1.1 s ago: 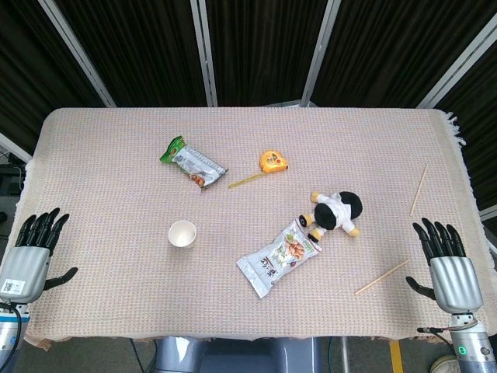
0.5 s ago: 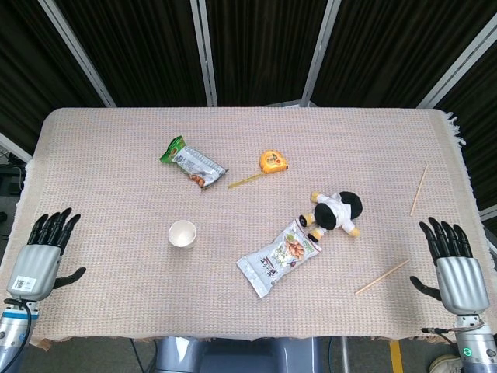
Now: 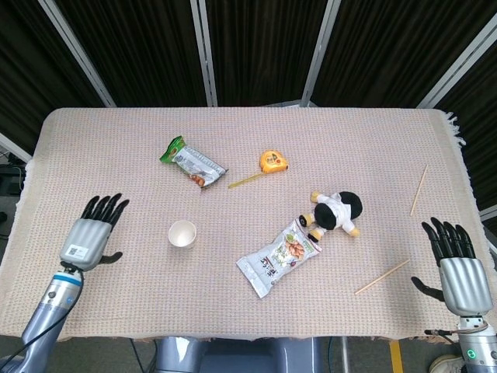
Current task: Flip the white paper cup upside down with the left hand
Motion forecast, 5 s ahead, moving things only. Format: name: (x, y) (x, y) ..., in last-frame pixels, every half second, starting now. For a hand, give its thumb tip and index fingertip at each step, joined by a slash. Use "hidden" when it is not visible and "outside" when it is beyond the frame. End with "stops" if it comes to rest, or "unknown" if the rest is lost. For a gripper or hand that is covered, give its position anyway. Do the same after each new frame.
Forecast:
white paper cup: (182, 235) (182, 235) (182, 235) (179, 238) (191, 235) (179, 231) (176, 230) (176, 231) (184, 237) (192, 241) (184, 242)
left robot hand: (121, 254)/(128, 200) (166, 257)/(180, 207) (182, 256)/(193, 221) (177, 252)/(184, 221) (191, 247)/(194, 223) (167, 249)/(171, 207) (173, 249)/(182, 209) (184, 252)/(191, 223) (196, 251)/(199, 228) (205, 254)/(206, 231) (191, 254)/(192, 226)

